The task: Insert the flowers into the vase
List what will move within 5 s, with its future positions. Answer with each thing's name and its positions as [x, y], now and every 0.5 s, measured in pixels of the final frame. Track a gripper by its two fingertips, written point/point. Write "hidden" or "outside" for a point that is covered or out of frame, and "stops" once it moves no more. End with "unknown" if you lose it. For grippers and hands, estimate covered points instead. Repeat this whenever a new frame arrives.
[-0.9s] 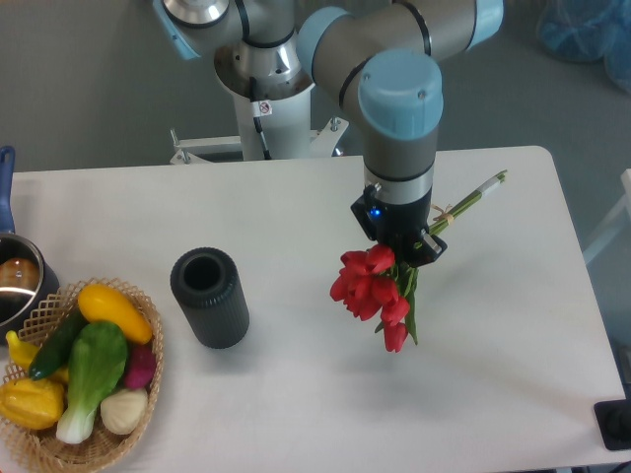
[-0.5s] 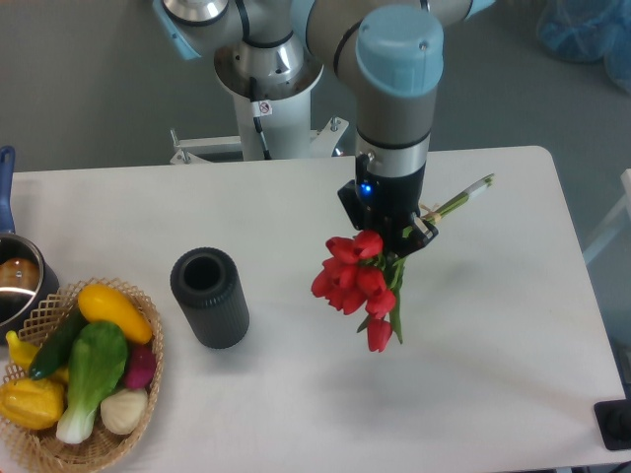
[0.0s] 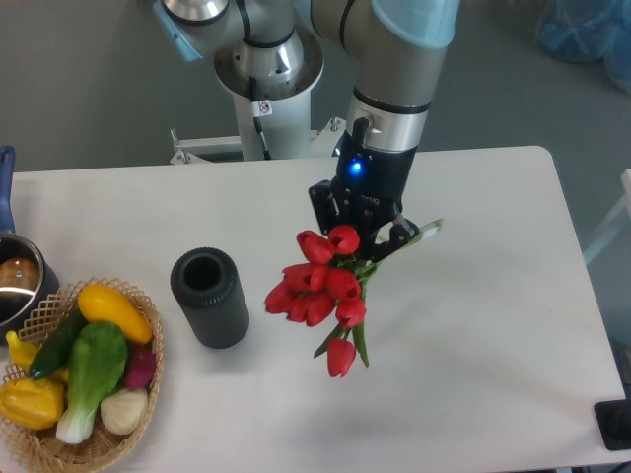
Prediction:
red tulip bouquet: [333, 287] [264, 301] [238, 289] [204, 248] [196, 205] [196, 202] [197, 216] [199, 231] [193, 268] [207, 293] [236, 293]
dark cylindrical vase: [210, 298] [210, 298] [210, 298] [210, 298] [210, 298] [210, 298] [210, 298] [210, 298] [212, 300] [229, 308] [268, 315]
gripper: [341, 274]/[341, 274] [277, 288]/[277, 288] [252, 283]/[252, 283] [207, 248]/[207, 248] [201, 195]/[201, 195] [199, 208]/[199, 208] [196, 215]/[196, 215] [198, 233]/[196, 230] [209, 279]/[184, 247] [237, 292]/[193, 241] [269, 292]/[220, 243]

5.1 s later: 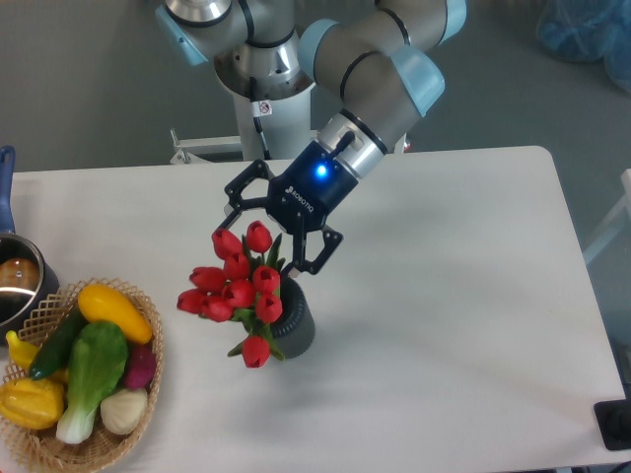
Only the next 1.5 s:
red tulip bouquet: [243, 292] [269, 275] [281, 275] [290, 275]
dark cylindrical vase: [278, 316] [284, 319] [289, 315] [293, 311]
gripper: [273, 284]/[223, 236] [293, 270]/[241, 231] [334, 249]/[277, 218] [368, 233]/[308, 208]

